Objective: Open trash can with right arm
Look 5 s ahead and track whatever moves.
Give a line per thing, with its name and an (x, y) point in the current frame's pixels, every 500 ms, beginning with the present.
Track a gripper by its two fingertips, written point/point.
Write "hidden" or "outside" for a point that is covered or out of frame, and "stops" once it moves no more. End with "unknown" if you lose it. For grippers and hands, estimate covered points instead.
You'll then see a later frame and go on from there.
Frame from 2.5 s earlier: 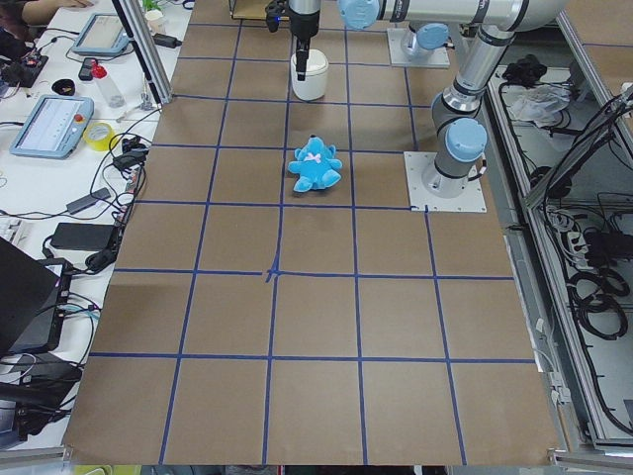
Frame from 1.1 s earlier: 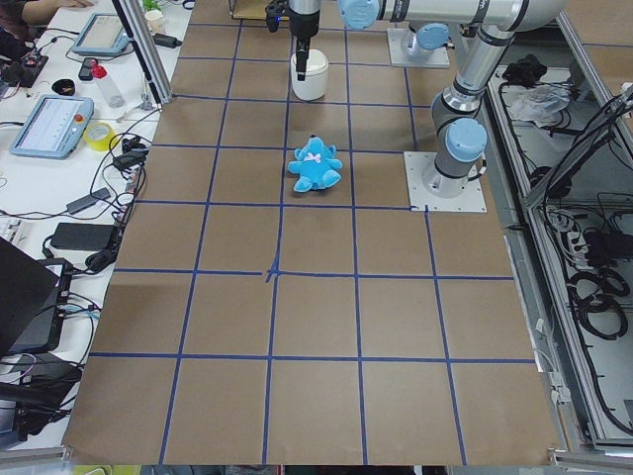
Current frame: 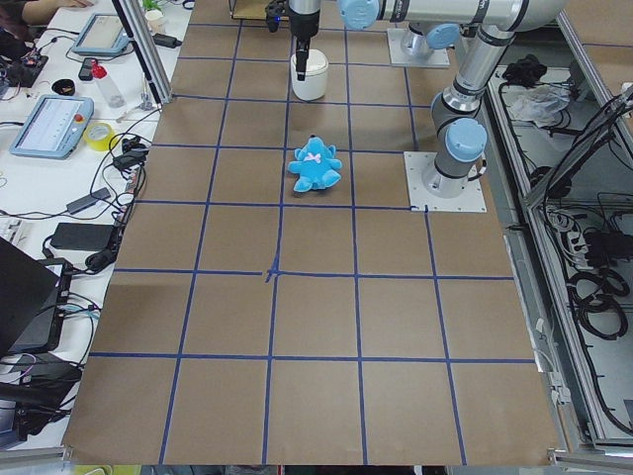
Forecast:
robot's right gripper: outside (314, 23)/(314, 23) (318, 36)/(318, 36) (308, 38)/(308, 38) (305, 47)/(305, 47) (308, 54)/(308, 54) (309, 56)/(309, 56) (308, 47)/(308, 47) (310, 25)/(310, 25) outside outside

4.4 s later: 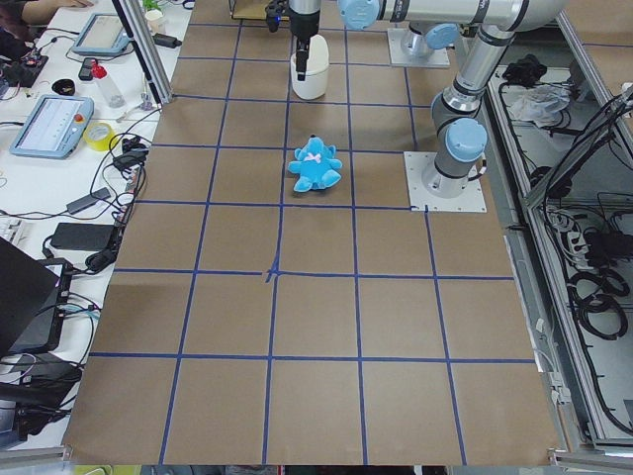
robot's right gripper: (308, 3)/(308, 2) outside outside outside outside outside outside outside outside outside outside

